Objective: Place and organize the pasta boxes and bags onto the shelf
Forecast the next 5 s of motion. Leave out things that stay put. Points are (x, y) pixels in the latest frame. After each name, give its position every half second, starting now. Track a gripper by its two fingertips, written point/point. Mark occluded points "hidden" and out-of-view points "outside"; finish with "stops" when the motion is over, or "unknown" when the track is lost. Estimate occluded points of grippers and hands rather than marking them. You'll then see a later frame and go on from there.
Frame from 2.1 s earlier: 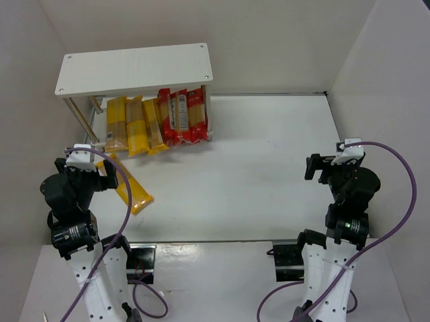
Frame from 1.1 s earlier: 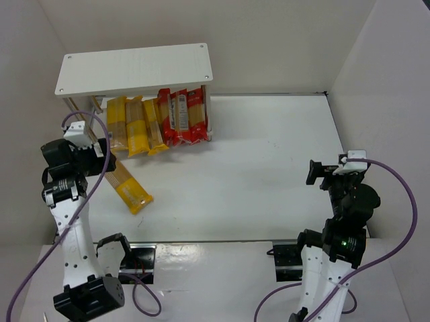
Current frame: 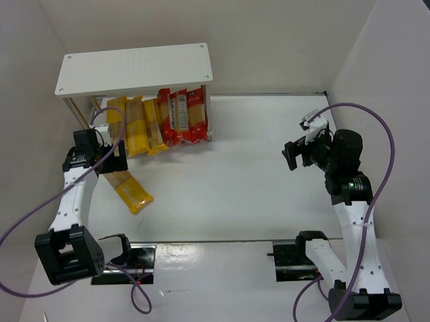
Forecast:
yellow spaghetti bag: (124, 183) (124, 183) (124, 183) (124, 183) (123, 183) (125, 183) (137, 183) (137, 183) (137, 183) (138, 183) (148, 184)
robot's left gripper: (103, 168)/(125, 165) (106, 174)/(128, 169) (110, 173)/(129, 165) (112, 181)/(131, 172) (110, 184)/(128, 174) (113, 182)/(127, 175) (144, 172)/(144, 172) (131, 171)/(151, 170) (126, 176)/(147, 175) (131, 178)/(142, 177) (145, 176)/(156, 178)
robot's right gripper: (283, 151)/(306, 137) (285, 151)/(310, 138) (296, 148)/(322, 139) (301, 143)/(327, 136) (301, 140)/(327, 134) stops

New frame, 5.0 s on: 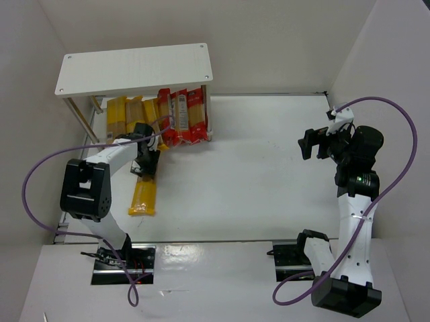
yellow spaghetti bag: (146, 184) (172, 190) (198, 192) (205, 186) (205, 186) (205, 186) (204, 185) (201, 183) (185, 173) (170, 167) (160, 190)
robot's left gripper: (143, 176)/(154, 178) (173, 183)/(182, 190) (201, 184)/(207, 192) (201, 165)/(214, 184) (187, 183)/(199, 201) (189, 186)/(200, 203) (194, 182)/(204, 199) (198, 185)/(200, 190) (181, 173)/(185, 176) (169, 168)/(173, 171) (164, 163)/(164, 163)
robot's right gripper: (300, 140)/(325, 132) (300, 140)/(326, 132) (301, 141)/(328, 133) (302, 142)/(330, 133) (302, 143)/(329, 134) (301, 143)/(329, 134) (301, 144)/(329, 134) (301, 145)/(328, 136) (301, 146)/(329, 137) (300, 148)/(328, 139) (299, 149)/(326, 140)

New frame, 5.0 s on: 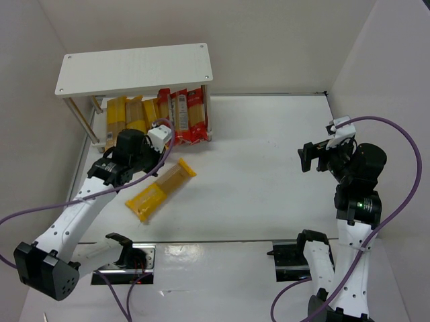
yellow spaghetti bag: (161, 190) (159, 191) (159, 191) (159, 191) (166, 184) (196, 180) (204, 181) (204, 181) (205, 179) (188, 176) (171, 163)
robot's left gripper: (164, 163)/(164, 163) (153, 169)/(169, 183) (146, 183)/(158, 200) (149, 188)/(161, 204) (160, 187)/(163, 191) (191, 182)/(194, 188) (189, 181)/(198, 197) (192, 178)/(201, 194) (198, 182)/(200, 187) (184, 178)/(188, 181) (167, 166)/(171, 169)

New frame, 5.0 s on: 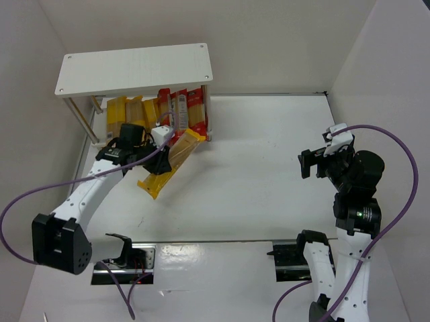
yellow spaghetti bag: (171, 164) (134, 147) (121, 137) (113, 126) (109, 122) (114, 128) (117, 118) (112, 114) (107, 111) (101, 110) (103, 110)
robot's left gripper: (167, 166)/(171, 169) (130, 151)/(136, 151) (121, 145)/(128, 145) (110, 130)/(116, 130) (101, 124)/(108, 124) (108, 134)/(115, 134) (114, 121)/(120, 123) (105, 111)/(110, 115) (104, 106)/(108, 109) (97, 111)/(102, 114) (98, 108)/(104, 113)

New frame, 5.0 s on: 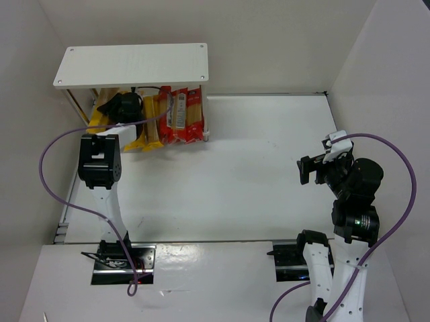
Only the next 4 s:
robot's left gripper: (98, 108)/(105, 113) (98, 99)/(112, 108) (116, 115)/(131, 126) (119, 134)/(139, 146) (93, 153)/(123, 158) (84, 165)/(113, 162) stops
robot's right gripper: (299, 161)/(326, 151) (299, 160)/(327, 151) (299, 161)/(327, 152) (298, 163)/(328, 153) (296, 165)/(325, 156) (302, 162)/(331, 158) stops

